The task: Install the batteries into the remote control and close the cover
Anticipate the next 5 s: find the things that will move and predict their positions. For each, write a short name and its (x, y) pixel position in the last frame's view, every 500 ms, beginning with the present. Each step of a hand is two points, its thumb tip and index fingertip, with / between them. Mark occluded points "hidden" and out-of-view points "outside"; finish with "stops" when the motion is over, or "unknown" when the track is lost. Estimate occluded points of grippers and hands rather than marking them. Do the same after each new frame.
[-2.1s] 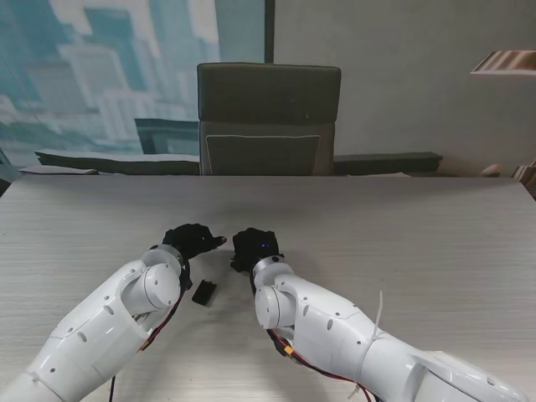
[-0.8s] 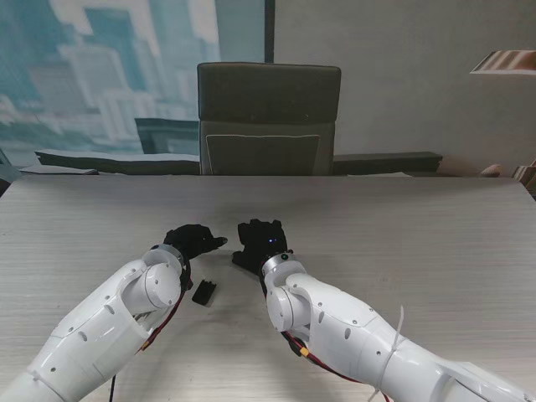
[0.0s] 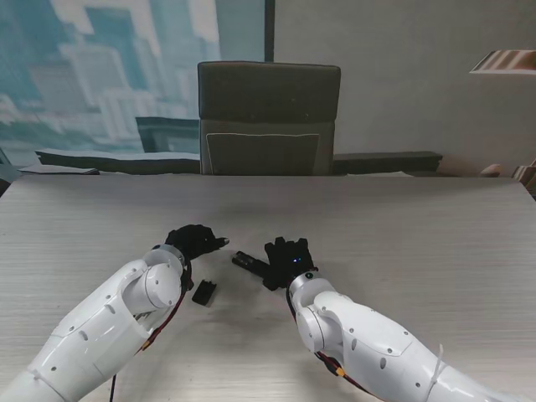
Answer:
small dark battery: (245, 259) (242, 261) (243, 259) (239, 261) (238, 263) stops
left robot hand: (227, 241)/(214, 238) (230, 242)/(217, 240) (237, 248)/(225, 245) (244, 253)/(230, 250) (242, 252)/(230, 250) (241, 256)/(230, 253) (238, 259)/(231, 253) (234, 262)/(232, 253) (235, 263)/(235, 254) (236, 264)/(236, 254) (238, 266)/(238, 256)
right robot hand: (265, 281)/(269, 252) (270, 284)/(267, 256) (267, 282)/(264, 258) (263, 283)/(260, 259) stops

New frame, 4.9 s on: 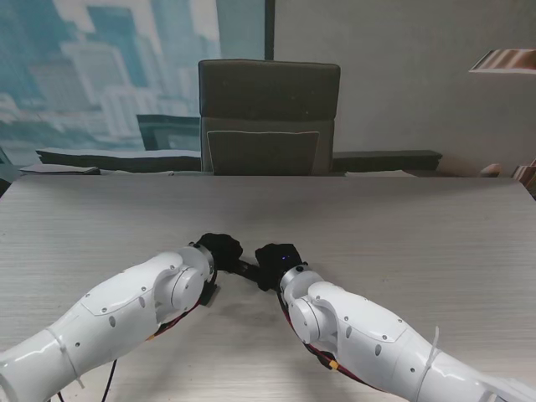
black battery cover: (204, 292) (204, 292) (204, 292) (204, 292) (204, 292) (206, 292) (210, 288) (211, 282) (212, 270) (225, 252) (241, 251)
left robot hand: (239, 266)/(240, 255) (234, 267)/(234, 257) (225, 275)/(220, 264) (216, 284)/(206, 271) (211, 288)/(201, 276) (214, 288)/(205, 277) (219, 285)/(212, 274) (219, 281)/(213, 270) (219, 272)/(216, 260) (232, 254)/(230, 241) (247, 252)/(245, 240)

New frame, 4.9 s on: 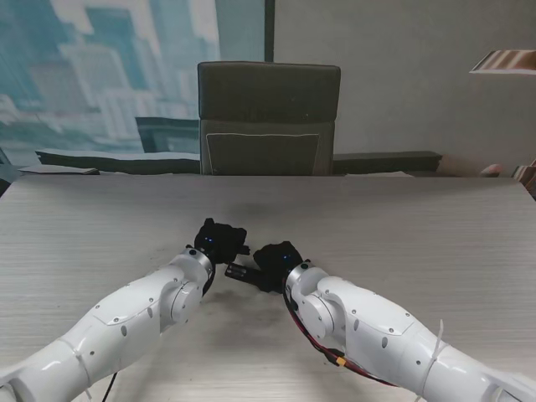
black battery cover: (240, 250) (246, 255) (243, 257) (240, 260) (239, 262) (237, 264) (236, 266) (234, 270) (233, 273) stops
left robot hand: (246, 251)/(244, 239) (249, 257)/(252, 244) (246, 259)/(248, 245) (243, 264)/(245, 249) (239, 267)/(243, 252) (234, 271)/(242, 257) (228, 274)/(242, 260) (226, 275)/(238, 263) (227, 275)/(236, 265) (229, 274)/(236, 265) (234, 265)/(232, 252)

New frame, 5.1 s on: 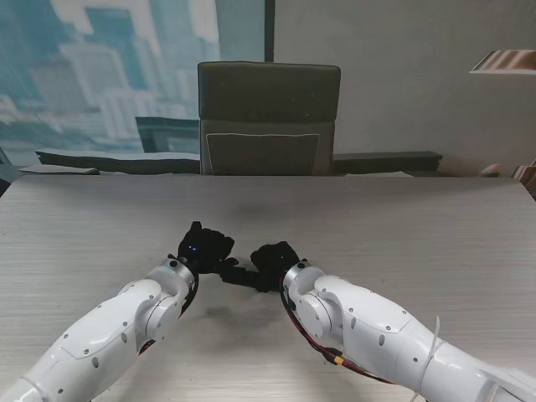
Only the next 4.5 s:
left robot hand: (236, 262)/(230, 248) (235, 268)/(226, 253) (232, 270)/(225, 255) (233, 273)/(230, 257) (237, 274)/(237, 260) (239, 267)/(231, 256) (238, 244)/(228, 225) (238, 217)/(234, 197) (227, 219)/(232, 193) (222, 224)/(226, 195)
right robot hand: (259, 288)/(255, 263) (259, 288)/(255, 263) (259, 288)/(255, 263) (259, 288)/(255, 263) (258, 288)/(254, 263) (261, 283)/(258, 256) (268, 258)/(270, 226) (292, 238)/(294, 199) (302, 250)/(305, 208) (302, 252)/(305, 211)

